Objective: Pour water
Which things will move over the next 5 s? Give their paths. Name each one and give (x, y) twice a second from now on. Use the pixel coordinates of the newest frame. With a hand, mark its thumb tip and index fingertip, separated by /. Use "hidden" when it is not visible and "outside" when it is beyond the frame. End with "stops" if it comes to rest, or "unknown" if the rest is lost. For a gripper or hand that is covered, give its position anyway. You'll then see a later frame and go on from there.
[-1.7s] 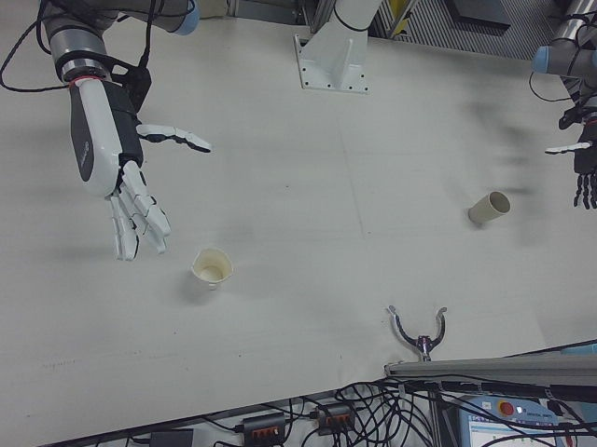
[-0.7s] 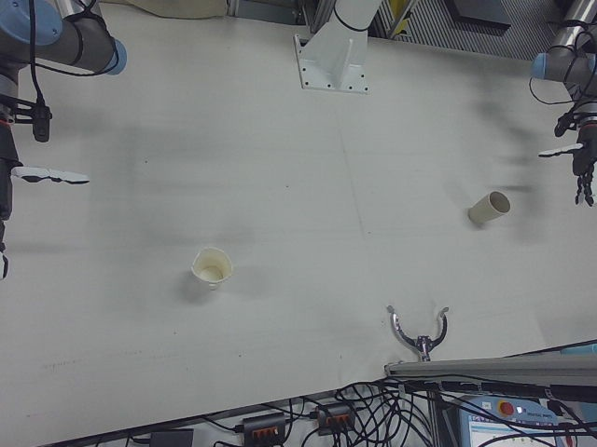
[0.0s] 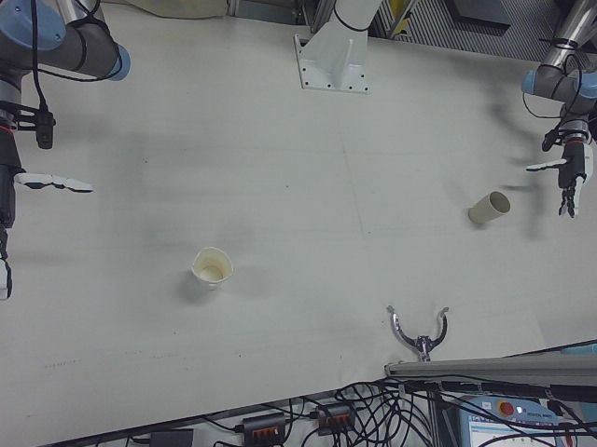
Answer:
beige cylindrical cup: (489, 208) (489, 208) (489, 208) (489, 208) (489, 208) (489, 208) (489, 208) (489, 207) (490, 206) (496, 202) (501, 199)
left robot hand: (93, 189)/(8, 296) (100, 189)/(27, 292) (107, 190)/(46, 287) (111, 192)/(52, 290) (114, 193)/(57, 294) (115, 194)/(58, 294) (115, 194)/(58, 294) (116, 194)/(59, 294) (117, 194)/(60, 293) (117, 195)/(61, 295) (124, 200)/(70, 298)
right robot hand: (526, 169)/(572, 217) (505, 176)/(547, 225) (484, 184)/(522, 234) (479, 188)/(513, 235) (475, 191)/(506, 236) (473, 191)/(503, 236) (471, 191)/(501, 236) (471, 191)/(495, 227) (472, 192)/(487, 215) (477, 196)/(490, 210) (482, 198)/(492, 206)

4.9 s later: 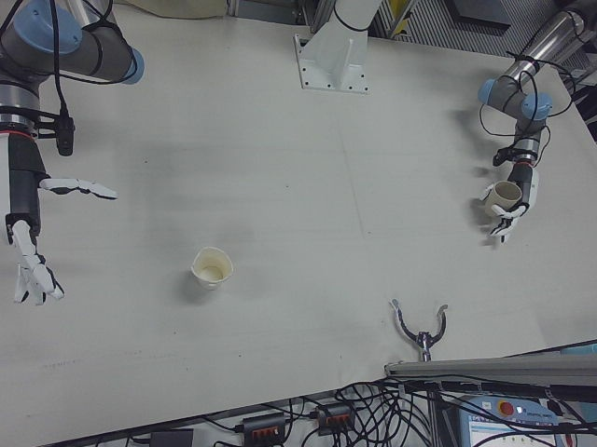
left robot hand: (118, 197)/(63, 296) (145, 211)/(95, 303) (172, 225)/(128, 310) (200, 239)/(161, 317) (208, 236)/(175, 303) (210, 238)/(179, 301) (212, 240)/(182, 303) (214, 243)/(185, 305) (221, 247)/(194, 309) (228, 249)/(207, 309) (236, 251)/(221, 307)

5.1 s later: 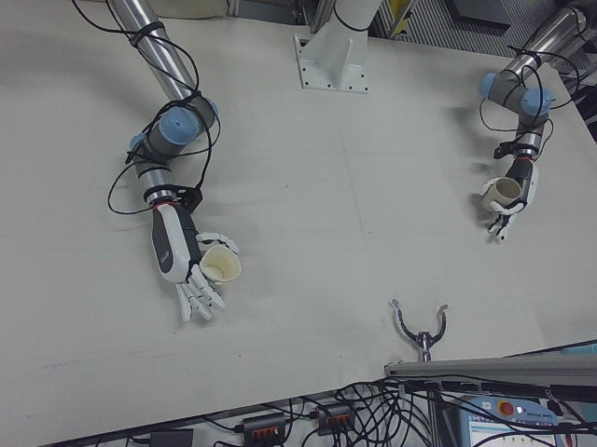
white paper cup: (219, 265) (221, 256) (226, 246) (232, 235) (239, 222) (256, 202) (290, 169) (324, 136) (344, 118) (335, 131) (312, 150)
beige cylindrical cup: (501, 196) (501, 196) (495, 194) (488, 191) (454, 183) (419, 174) (402, 169) (384, 165) (372, 162) (373, 161) (384, 163)
left robot hand: (238, 251)/(224, 306) (228, 243)/(238, 278) (231, 233)/(248, 263) (236, 224)/(256, 252) (242, 211)/(265, 239) (259, 191)/(284, 220) (295, 159)/(320, 192) (332, 126)/(357, 163) (354, 108)/(379, 149) (346, 120)/(372, 167) (323, 137)/(347, 190)
right robot hand: (481, 194)/(491, 203) (481, 194)/(491, 203) (476, 191)/(484, 201) (469, 189)/(477, 199) (435, 179)/(441, 189) (401, 169)/(404, 181) (383, 165)/(386, 180) (366, 161)/(368, 178) (354, 158)/(356, 177) (355, 156)/(358, 177) (365, 157)/(369, 178)

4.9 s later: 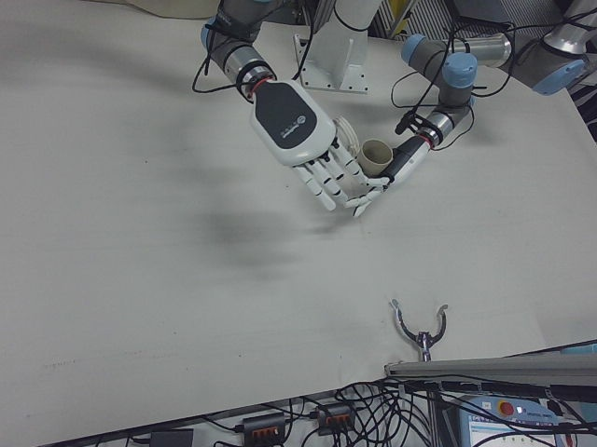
white paper cup: (328, 142) (256, 181) (183, 220) (168, 229) (159, 234) (152, 234) (147, 231) (145, 231) (151, 244) (155, 260) (147, 270)
beige cylindrical cup: (374, 160) (418, 171) (461, 182) (470, 184) (475, 185) (478, 185) (478, 185) (479, 185) (479, 185) (483, 183) (512, 188)
left robot hand: (340, 129)/(366, 182) (265, 169)/(283, 220) (190, 209)/(200, 259) (175, 216)/(187, 261) (166, 221)/(181, 259) (163, 222)/(173, 261) (163, 222)/(164, 266) (167, 221)/(152, 273) (182, 217)/(134, 285) (193, 201)/(145, 280) (203, 188)/(162, 267)
right robot hand: (355, 155)/(359, 177) (397, 167)/(403, 183) (439, 179)/(446, 188) (447, 180)/(455, 190) (452, 181)/(460, 191) (454, 182)/(462, 192) (455, 182)/(462, 192) (455, 182)/(463, 192) (456, 181)/(463, 192) (459, 180)/(467, 190) (490, 185)/(500, 196)

